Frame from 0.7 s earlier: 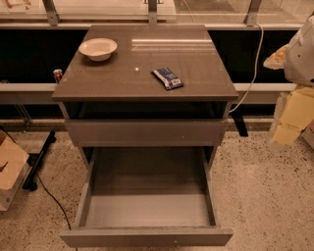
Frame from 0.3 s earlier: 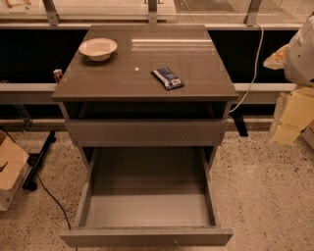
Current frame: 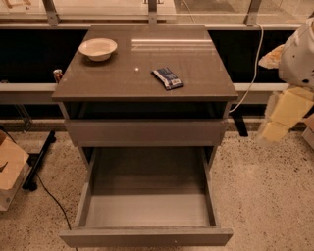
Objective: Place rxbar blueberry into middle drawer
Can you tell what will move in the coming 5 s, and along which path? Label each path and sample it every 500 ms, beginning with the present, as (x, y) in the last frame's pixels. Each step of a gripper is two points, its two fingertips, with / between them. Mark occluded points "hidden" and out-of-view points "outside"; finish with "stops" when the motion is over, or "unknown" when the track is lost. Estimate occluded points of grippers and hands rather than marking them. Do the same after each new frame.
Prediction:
robot gripper with yellow fingers: (262, 142)/(260, 63) (227, 130)/(236, 61) (205, 120)/(221, 59) (189, 112)/(210, 56) (174, 103)/(200, 54) (160, 91)/(189, 50) (152, 88)/(183, 53) (148, 89)/(177, 59) (149, 90)/(171, 65) (149, 89)/(165, 70) (150, 87)/(161, 74)

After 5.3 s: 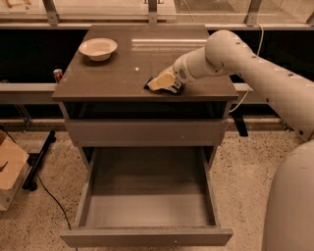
dark blue RXBAR snack bar: (164, 85) (169, 85) (174, 85) (179, 82) (198, 95) (206, 115) (196, 130) (187, 137) (183, 145) (179, 164) (175, 180)
robot gripper with yellow fingers: (150, 86)/(158, 76) (154, 86)/(162, 75) (158, 86)/(166, 74) (157, 84)/(167, 64) (175, 98)/(184, 76) (185, 117)/(192, 97) (178, 133)/(184, 115) (171, 140)/(178, 123) (167, 146)/(175, 131) (164, 164)/(171, 151) (161, 181)/(168, 169)

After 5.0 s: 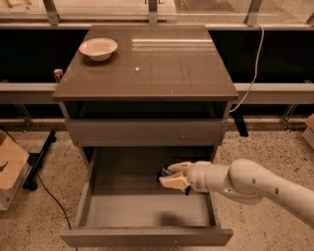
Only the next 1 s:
dark blue RXBAR snack bar: (175, 180) (173, 192) (172, 199)
robot gripper with yellow fingers: (161, 181)/(168, 169) (161, 191)/(168, 180) (161, 198)/(169, 187)

